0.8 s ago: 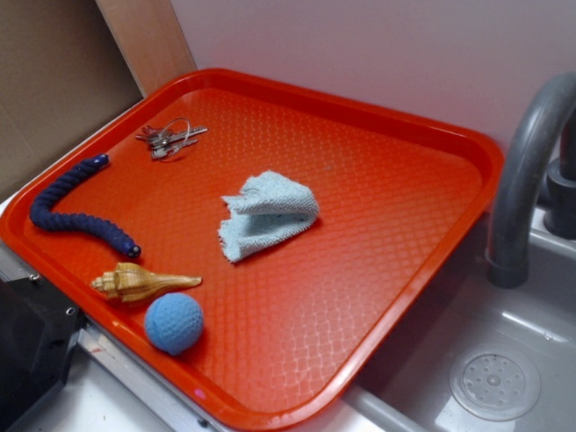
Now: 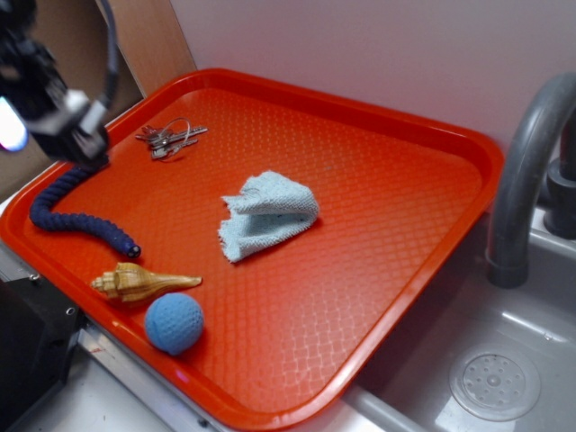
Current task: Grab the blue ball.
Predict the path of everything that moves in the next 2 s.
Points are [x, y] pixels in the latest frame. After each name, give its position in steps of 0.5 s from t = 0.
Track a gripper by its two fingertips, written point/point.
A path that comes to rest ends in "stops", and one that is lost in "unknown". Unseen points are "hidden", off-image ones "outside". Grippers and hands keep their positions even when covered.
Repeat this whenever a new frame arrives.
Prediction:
blue ball: [174, 323] [173, 324] [173, 324] [136, 240] [74, 101]
robot's right gripper: [29, 142]/[91, 149] [125, 263]/[184, 277] [163, 314]/[212, 331] [154, 273]/[188, 295] [69, 104]/[96, 121]

